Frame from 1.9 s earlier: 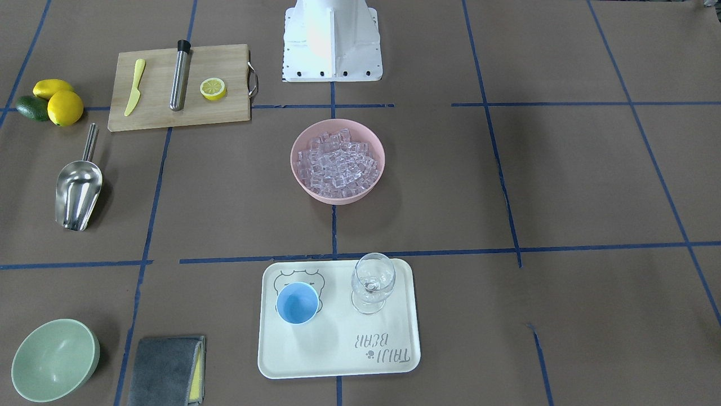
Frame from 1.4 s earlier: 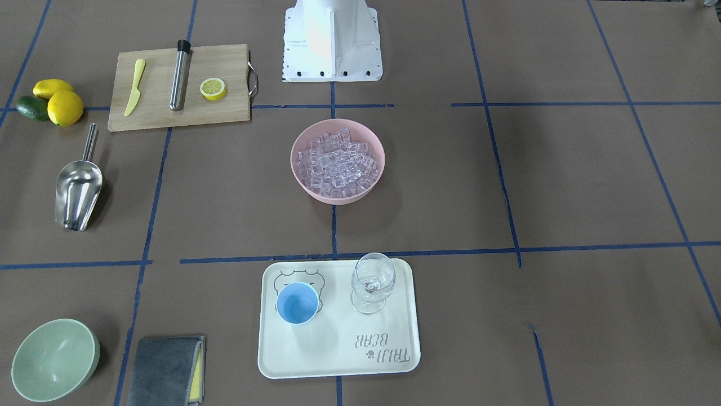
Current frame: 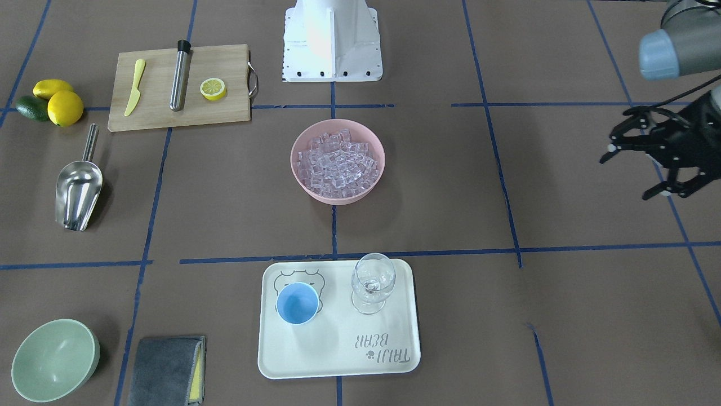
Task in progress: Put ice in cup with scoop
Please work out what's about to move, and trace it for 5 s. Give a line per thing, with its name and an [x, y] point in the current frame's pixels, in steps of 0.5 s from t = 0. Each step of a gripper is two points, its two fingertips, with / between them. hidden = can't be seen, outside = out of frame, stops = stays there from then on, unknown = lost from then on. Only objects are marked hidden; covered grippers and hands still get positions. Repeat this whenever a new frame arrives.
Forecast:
metal scoop: [79, 185] [79, 185] [79, 185] [79, 185] [79, 185] [79, 185] [79, 185] [78, 184] [80, 185] [87, 188] [94, 191]
robot's left gripper: [642, 196]/[603, 162] [526, 174]/[503, 134] [461, 180]/[452, 142] [437, 178]/[431, 142] [436, 178]/[430, 141] stops
robot's right gripper: outside outside [26, 166]/outside [68, 154]/[26, 155] [101, 152]/[62, 149] [108, 154]/[69, 150] [110, 153]/[77, 150] [102, 153]/[90, 152] [102, 151]/[94, 150] [108, 151]/[99, 151] [112, 157]/[101, 160]

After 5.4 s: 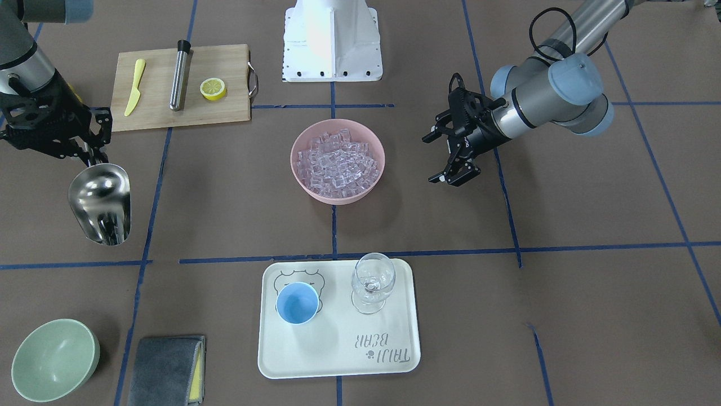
metal scoop: [99, 194] [122, 184] [144, 175] [158, 155] [171, 133] [192, 128] [217, 127] [247, 131] [264, 133] [274, 136] [279, 139]
robot's left gripper: [431, 180]/[425, 144] [432, 183]/[426, 147] [430, 184]/[424, 148] [415, 182]/[410, 147] [401, 178]/[396, 144] [395, 179]/[390, 145] stops
robot's right gripper: [106, 162]/[95, 166] [100, 164]/[89, 170] [108, 155]/[99, 161] [106, 130]/[98, 138] [124, 105]/[117, 113] [144, 100]/[139, 108] [173, 111]/[169, 118] [202, 113]/[199, 121] [232, 117]/[230, 126] [237, 114]/[236, 123] [245, 120]/[245, 129]

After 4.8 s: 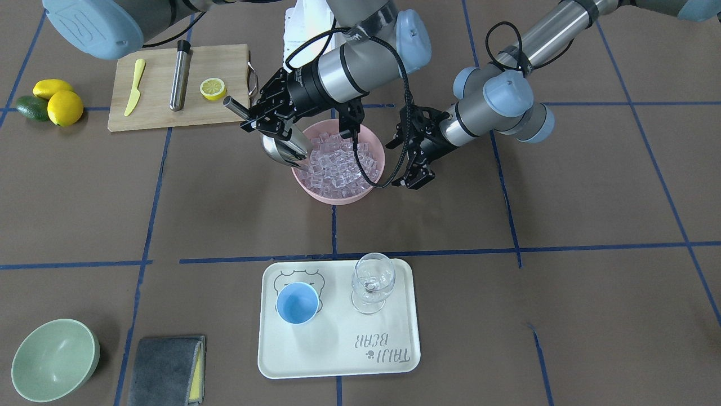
metal scoop: [278, 139] [279, 141] [283, 140] [287, 141] [290, 145] [292, 150] [295, 154] [293, 156] [290, 158] [294, 160] [302, 159]
robot's right gripper: [245, 119]/[244, 128] [247, 121]/[246, 130] [252, 119]/[253, 128] [257, 120]/[257, 129] [257, 123]/[258, 132] [260, 134]/[261, 143] [260, 143]/[260, 151] [251, 150]/[251, 158] [245, 156]/[245, 163] [255, 163]/[255, 171] [260, 164]/[260, 172]

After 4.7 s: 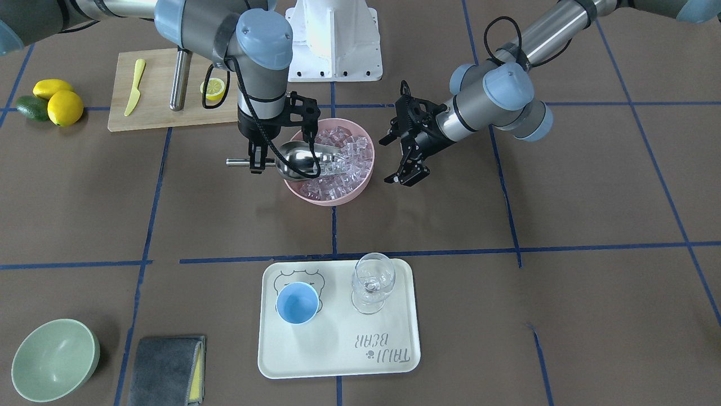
metal scoop: [296, 160] [305, 159] [313, 157] [307, 164] [285, 177] [264, 190] [251, 212] [248, 243] [246, 274] [265, 274] [265, 269]
portion of clear ice cubes: [328, 161] [334, 160] [340, 159] [328, 166] [301, 182] [274, 198] [258, 220] [254, 249] [251, 277] [269, 276] [271, 277]
robot's left gripper: [387, 181]/[382, 146] [388, 182]/[383, 148] [392, 184]/[387, 150] [395, 184]/[389, 150] [423, 198]/[414, 163] [516, 230]/[492, 194] [614, 238]/[574, 205] [696, 216]/[643, 189] outside/[667, 189] outside/[681, 189] outside/[682, 189]
robot's right gripper: [257, 164]/[257, 172] [262, 164]/[262, 171] [274, 162]/[273, 170] [283, 158]/[283, 167] [271, 166]/[269, 175] [224, 186]/[219, 195] [197, 201]/[188, 210] [194, 211]/[184, 218] [218, 224]/[208, 231] [237, 216]/[227, 222] [239, 209]/[229, 215]

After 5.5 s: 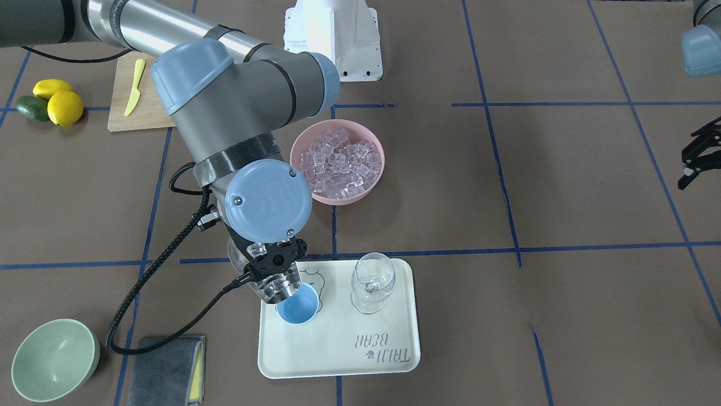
metal scoop: [263, 264] [261, 262] [260, 259] [258, 257] [223, 250] [186, 243] [145, 233] [87, 215] [29, 196] [47, 190] [66, 184]
portion of clear ice cubes: [270, 279] [279, 288] [287, 297] [295, 306] stops
robot's right gripper: [239, 200]/[228, 205] [237, 195]/[226, 200] [235, 191]/[224, 196] [236, 190]/[225, 195] [235, 188]/[224, 193] [209, 183]/[197, 188] [127, 173]/[113, 178] [58, 154]/[44, 157] [40, 152]/[27, 153] [68, 148]/[57, 148] [90, 142]/[80, 142]

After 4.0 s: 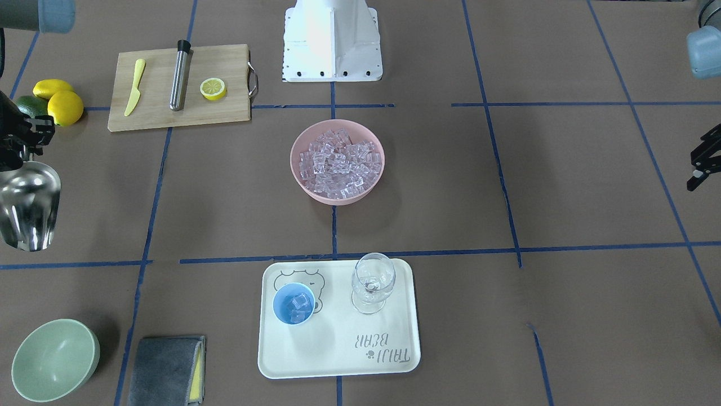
metal scoop: [28, 196] [47, 190] [66, 184] [81, 181] stops
robot's left gripper: outside/[691, 189] outside/[691, 190] outside/[691, 190] outside/[691, 190] outside/[692, 191] outside/[692, 191] outside/[696, 188] outside outside outside outside
robot's right gripper: [40, 152]/[27, 153] [68, 148]/[58, 148] [90, 142]/[80, 142] [94, 143]/[85, 144] [99, 147]/[82, 147] [109, 150]/[67, 152] [69, 181]/[22, 187] [11, 191]/outside outside outside outside

